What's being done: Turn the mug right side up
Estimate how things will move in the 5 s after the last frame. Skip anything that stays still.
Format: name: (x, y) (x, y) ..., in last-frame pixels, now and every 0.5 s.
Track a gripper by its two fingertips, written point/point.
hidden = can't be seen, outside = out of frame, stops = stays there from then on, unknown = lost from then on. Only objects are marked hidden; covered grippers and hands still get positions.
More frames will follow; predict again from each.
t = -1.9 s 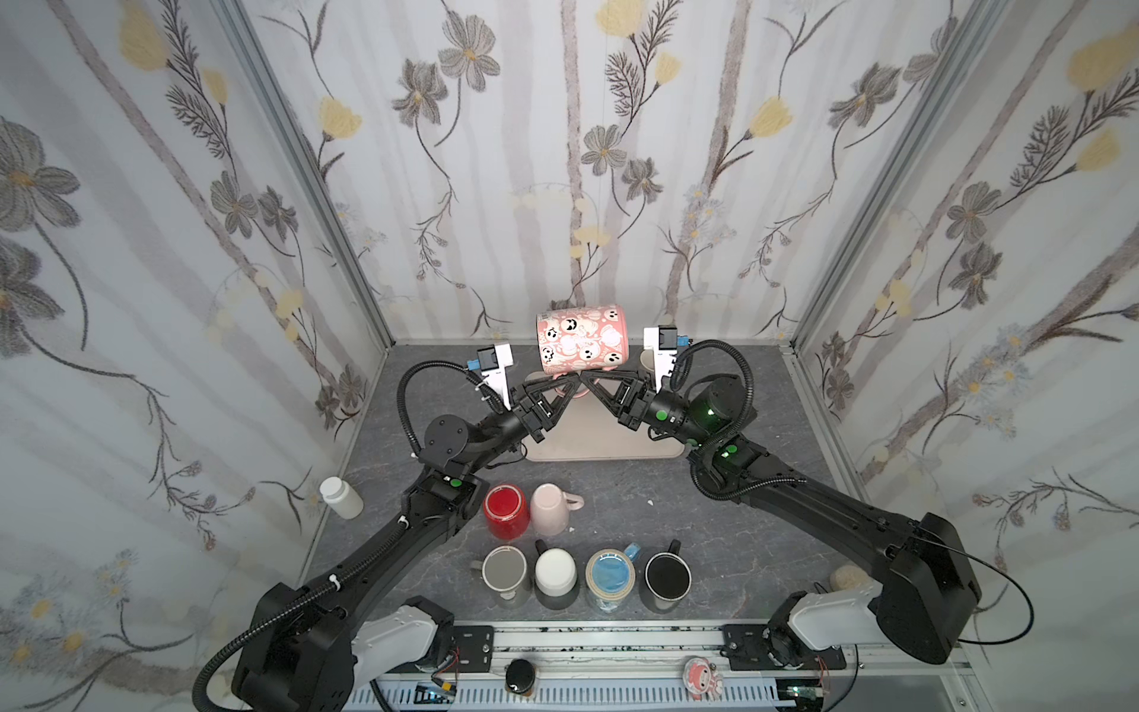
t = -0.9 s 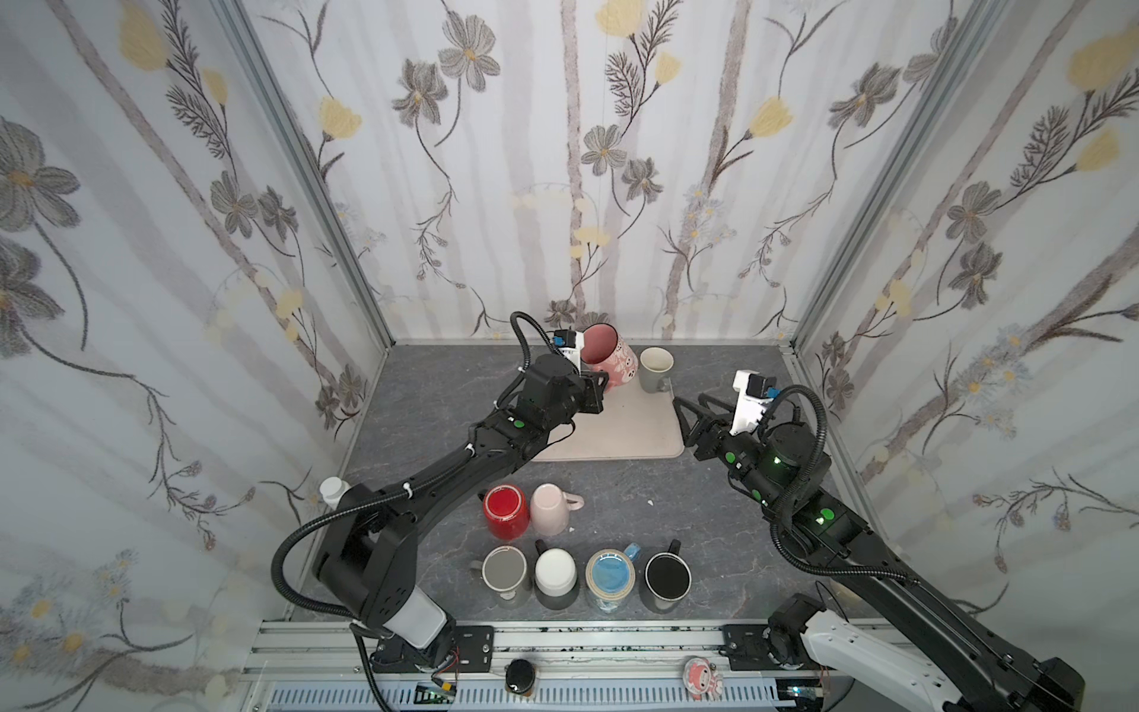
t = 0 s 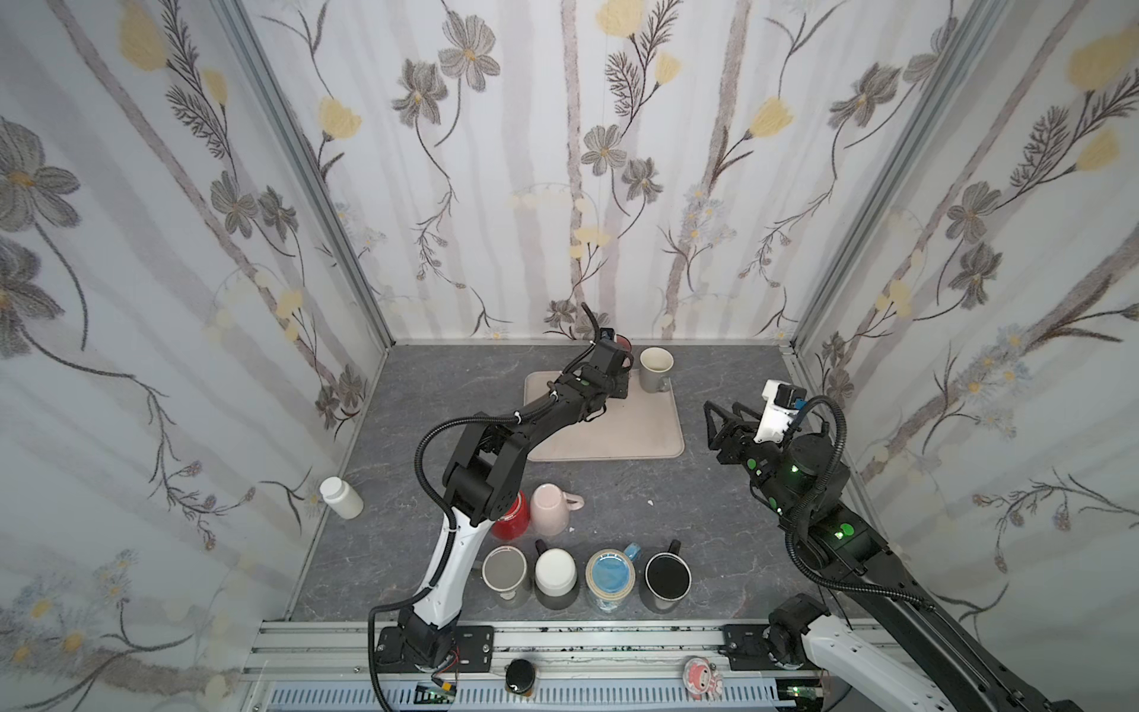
left gripper: (616, 372)/(621, 376) (618, 377)/(623, 381) (614, 375)/(625, 382) (609, 372)/(625, 380) (598, 368)/(615, 372) (562, 391)/(581, 384) (528, 398)/(546, 385) (521, 404)/(540, 392) (518, 406)/(537, 395) stops
right gripper: (733, 404)/(705, 402) (739, 406)/(710, 404) (738, 407)/(710, 406) (733, 409)/(705, 409) (698, 426)/(670, 428) (616, 475)/(594, 493) (558, 493)/(539, 515) (569, 480)/(548, 497) (582, 473)/(563, 487) (584, 481)/(568, 502) (577, 488)/(563, 512)

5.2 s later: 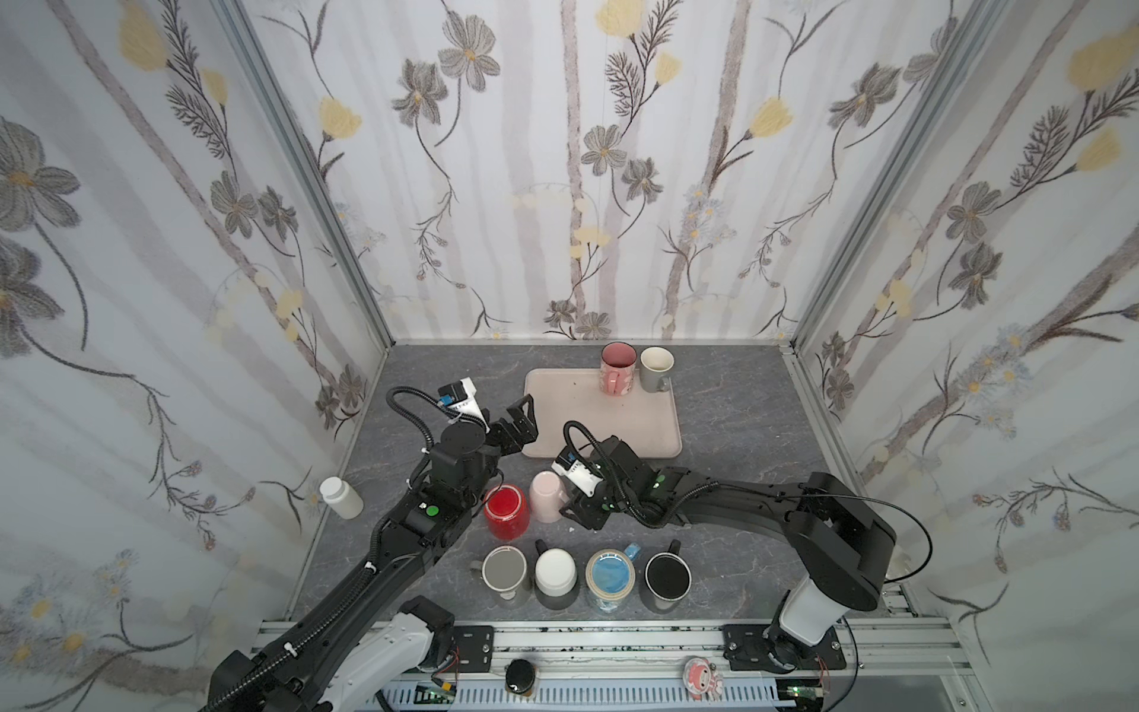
plain pale pink mug: (550, 497) (548, 495) (553, 488) (583, 446) (592, 396) (598, 345) (590, 341) (598, 341) (581, 340) (575, 355) (576, 363)
left gripper: (511, 408)/(530, 395) (511, 408)/(530, 395) (512, 408)/(532, 395) (521, 406)/(544, 393) (546, 394)/(565, 391) (573, 382)/(587, 389) (581, 375)/(590, 381) (590, 371)/(595, 375) (578, 366)/(584, 371) (578, 371)/(583, 375) (581, 376)/(586, 379)
right gripper: (573, 488)/(561, 511) (568, 491)/(559, 506) (571, 490)/(567, 499) (600, 453)/(594, 460) (605, 410)/(600, 415) (610, 366)/(604, 370) (602, 366)/(597, 371) (615, 367)/(603, 374) (669, 385)/(650, 391) (689, 394)/(668, 398) (697, 395)/(675, 398)

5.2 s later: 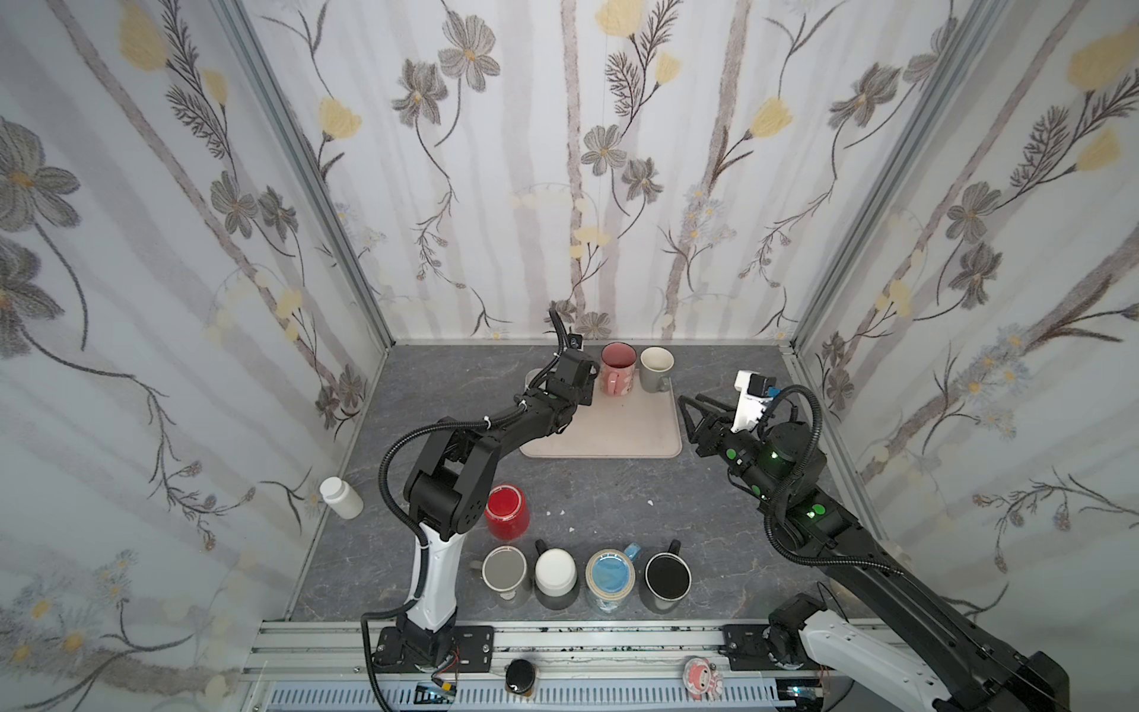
black mug: (666, 578) (666, 578) (666, 578) (666, 578) (666, 578) (666, 578) (666, 578) (668, 571) (660, 544) (641, 518) (643, 515)
left gripper: (582, 377)/(587, 381) (579, 379)/(586, 382) (576, 377)/(589, 384) (573, 368)/(589, 371) (560, 367)/(577, 359) (541, 388)/(561, 377) (533, 396)/(553, 385) (530, 400)/(550, 389) (526, 403)/(547, 393) (526, 403)/(547, 393) (539, 405)/(560, 399)
right gripper: (699, 395)/(678, 397) (701, 397)/(681, 399) (701, 398)/(681, 399) (696, 405)/(674, 408) (676, 446)/(652, 451) (657, 514)/(637, 527) (661, 555)/(646, 576) (666, 561)/(656, 580) (656, 528)/(647, 545) (641, 501)/(630, 516) (653, 506)/(642, 523)

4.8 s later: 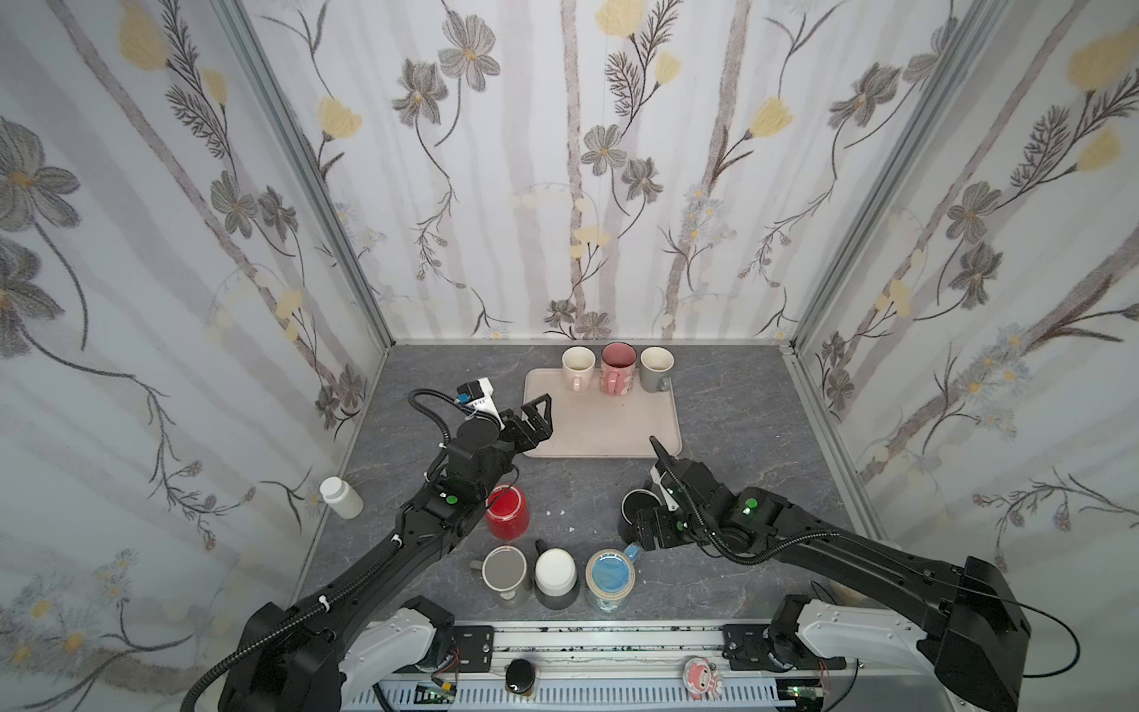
black mug: (641, 518) (646, 510) (651, 503) (657, 495) (658, 496) (667, 506) (673, 513) (673, 513) (675, 514) (675, 514) (669, 501)
left gripper: (527, 404)/(548, 395) (557, 407)/(577, 404) (587, 410)/(605, 413) (618, 413)/(634, 422) (630, 441)/(634, 463) (635, 473)/(629, 502) (641, 489)/(632, 519) (655, 507)/(641, 538) (658, 516)/(644, 543) (657, 520)/(648, 541) (652, 518)/(650, 525)
right gripper: (650, 511)/(637, 529) (659, 500)/(649, 514) (669, 488)/(661, 500) (678, 477)/(673, 486) (693, 472)/(680, 477) (706, 469)/(688, 471) (710, 465)/(689, 469) (715, 463)/(694, 465) stops

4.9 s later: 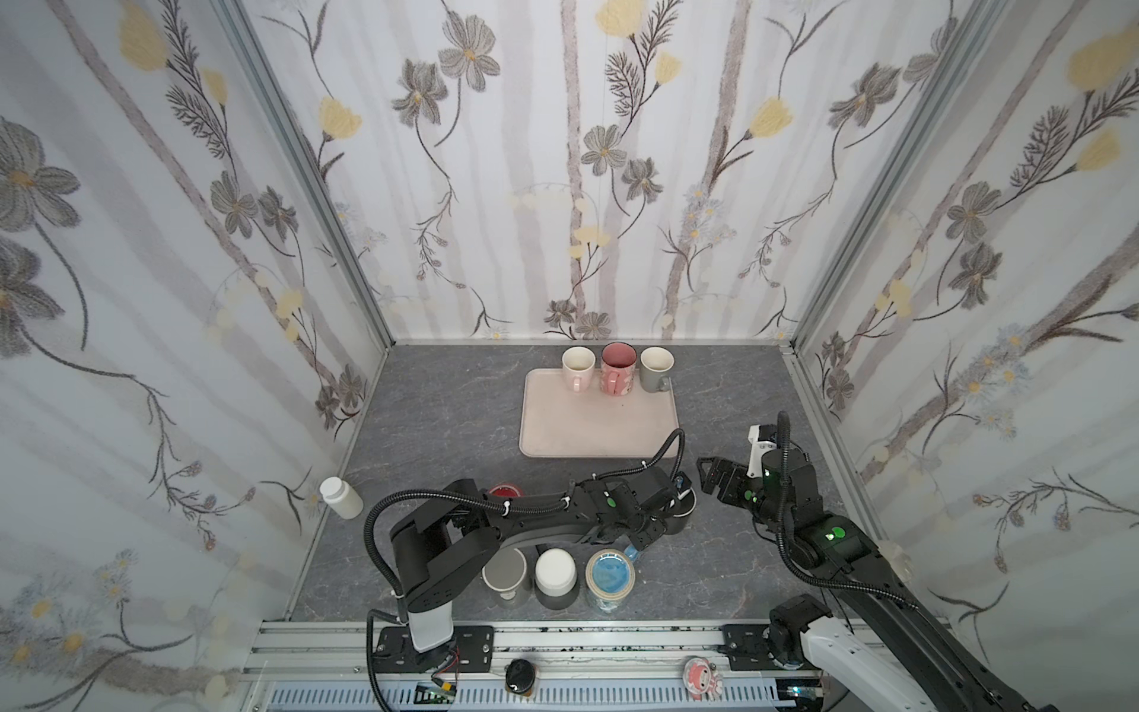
black mug: (671, 507) (661, 478) (633, 411) (626, 382) (626, 371) (630, 371) (624, 366) (584, 368) (547, 371) stops
left gripper: (653, 523)/(650, 530) (649, 497)/(650, 502) (620, 433)/(625, 436) (611, 407)/(616, 412) (610, 399)/(615, 404) (600, 391)/(618, 403) (550, 383)/(587, 392) (499, 390)/(545, 388) (477, 398)/(525, 392) stops
right gripper: (719, 459)/(698, 459) (720, 455)/(698, 452) (707, 440)/(677, 438) (656, 418)/(643, 428) (631, 405)/(627, 417) (629, 401)/(626, 409) (628, 393)/(623, 397) (591, 391)/(586, 395) (556, 388)/(550, 393) stops

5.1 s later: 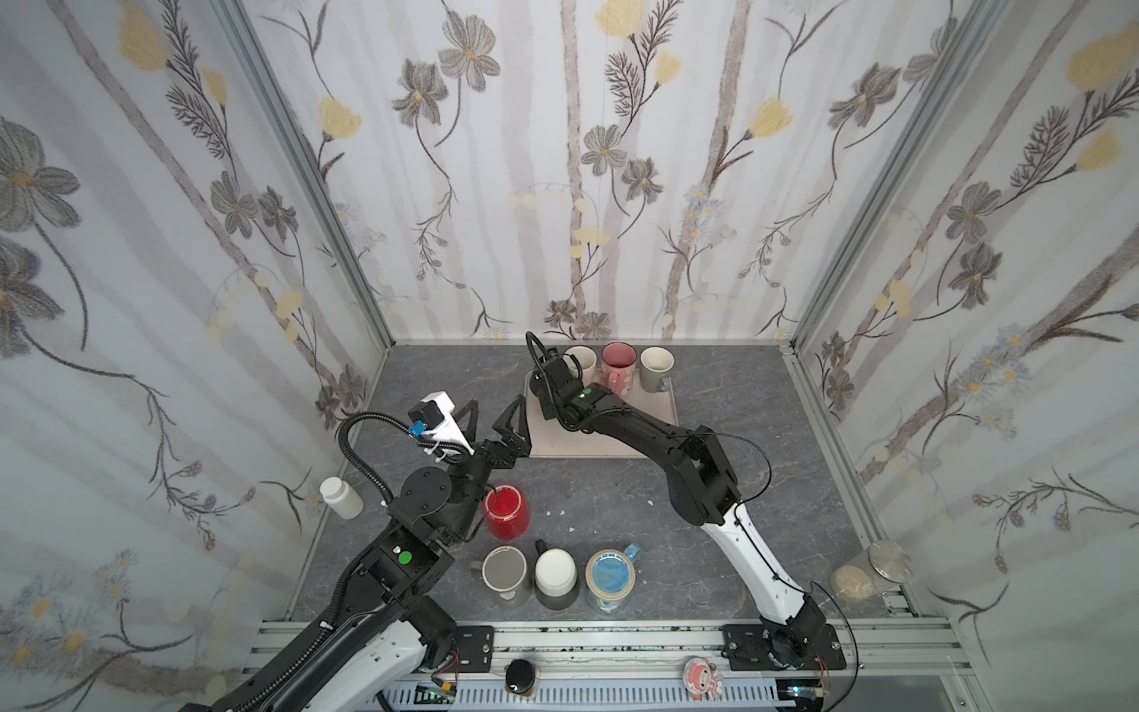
left gripper: (475, 399)/(523, 393) (477, 400)/(525, 394) (479, 401)/(527, 395) (479, 401)/(527, 395) (479, 401)/(529, 395) (480, 401)/(530, 397) (482, 401)/(530, 397) (532, 424)/(569, 423) (581, 447)/(608, 449) (623, 507)/(641, 513) (623, 582)/(644, 598)
right gripper: (557, 390)/(550, 397) (558, 388)/(547, 397) (560, 384)/(546, 395) (566, 371)/(554, 383) (553, 383)/(539, 398) (553, 386)/(541, 402) (557, 383)/(543, 399) (596, 411)/(578, 421) (635, 440)/(614, 444) (676, 462)/(653, 460) (694, 472)/(671, 466)

